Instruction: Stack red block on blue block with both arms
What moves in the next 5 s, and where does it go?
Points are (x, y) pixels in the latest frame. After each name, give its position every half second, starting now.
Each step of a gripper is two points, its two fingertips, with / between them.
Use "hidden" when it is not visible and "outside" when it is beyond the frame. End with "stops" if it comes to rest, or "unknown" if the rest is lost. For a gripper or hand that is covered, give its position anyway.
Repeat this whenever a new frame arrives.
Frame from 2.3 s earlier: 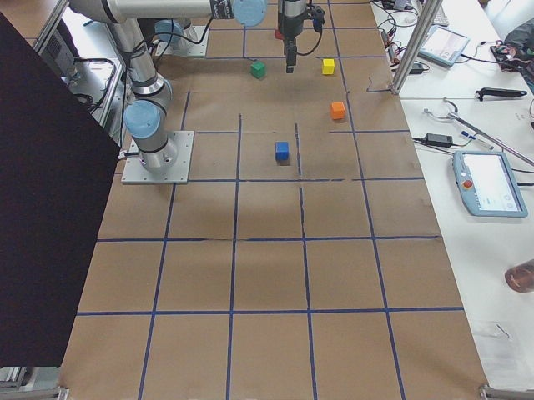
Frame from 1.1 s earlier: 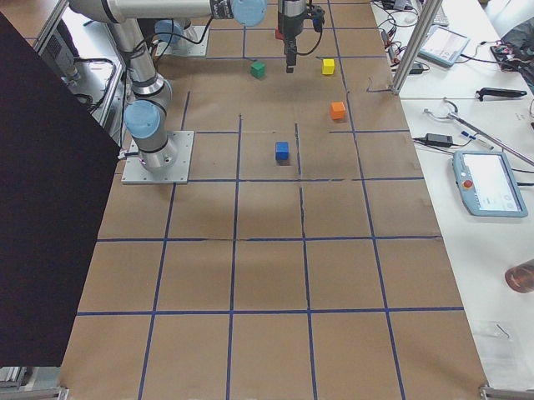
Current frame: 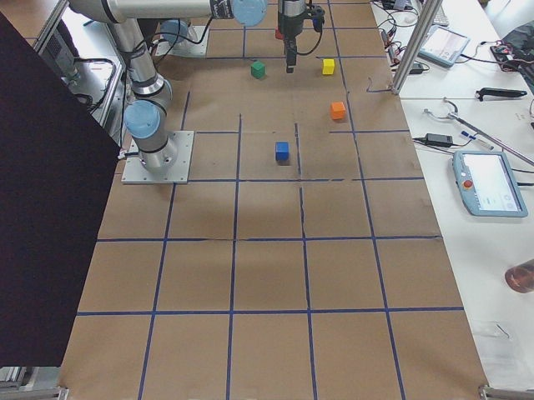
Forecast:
red block: (281, 33) (281, 33) (281, 33) (281, 33) (281, 33) (281, 33) hidden hidden hidden hidden (297, 86)
robot's left gripper: outside outside/(268, 1) (284, 2)/(276, 11) (289, 16)/(282, 24) (287, 26)/(281, 34) (286, 30)/(280, 38) (281, 32)/(278, 37) (283, 30)/(282, 35) (292, 45)/(292, 51) (302, 75)/(302, 83) (299, 84)/(299, 91)

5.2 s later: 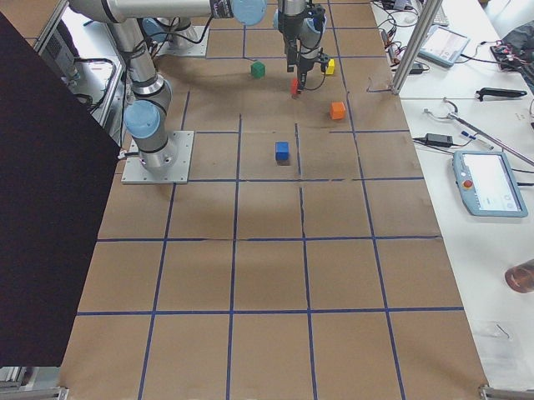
robot's left gripper: (298, 86)/(298, 93) (298, 87)/(298, 96) (304, 72)/(304, 84) (302, 25)/(301, 36) outside outside outside outside outside outside outside
robot's right gripper: (288, 54)/(290, 71) (288, 53)/(291, 70) (289, 53)/(291, 70) (289, 53)/(291, 70) (291, 53)/(292, 70) (295, 47)/(297, 62) (296, 48)/(297, 62) (298, 63)/(299, 77) (298, 79)/(298, 91) (297, 85)/(297, 97) (298, 89)/(298, 96)

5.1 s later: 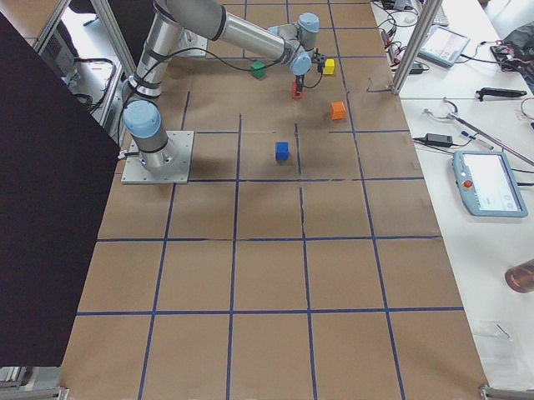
red block: (297, 90) (303, 77) (307, 75) (305, 93) (293, 114) (279, 135) (282, 137) (284, 138) stops
robot's right gripper: (298, 88)/(298, 96) (304, 72)/(304, 80) (311, 70)/(311, 78) (308, 90)/(308, 99) (286, 122)/(287, 132) (280, 133)/(279, 143) (282, 137)/(282, 147) stops

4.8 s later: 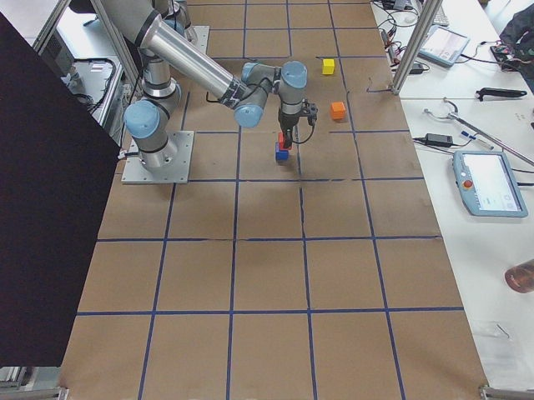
robot's right gripper: (286, 138)/(286, 148) (285, 138)/(285, 148) (285, 139)/(284, 149) (285, 139)/(284, 149) (284, 139)/(284, 149) (285, 137)/(284, 151) (287, 132)/(286, 149) (281, 114)/(281, 132) (279, 78)/(280, 95) (277, 62)/(278, 78) (287, 58)/(290, 74)

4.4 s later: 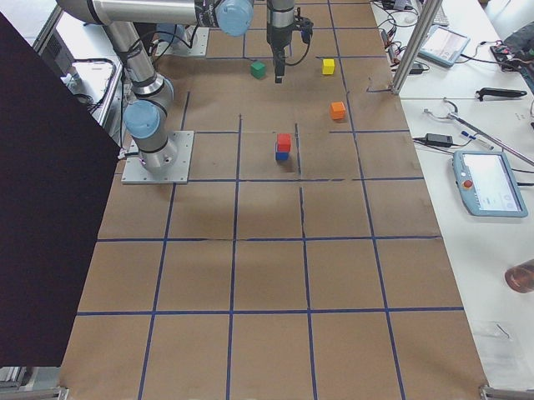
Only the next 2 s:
robot's right gripper: (276, 65)/(278, 81) (285, 58)/(288, 74) (287, 57)/(290, 73) (284, 62)/(287, 78) (284, 63)/(286, 79)

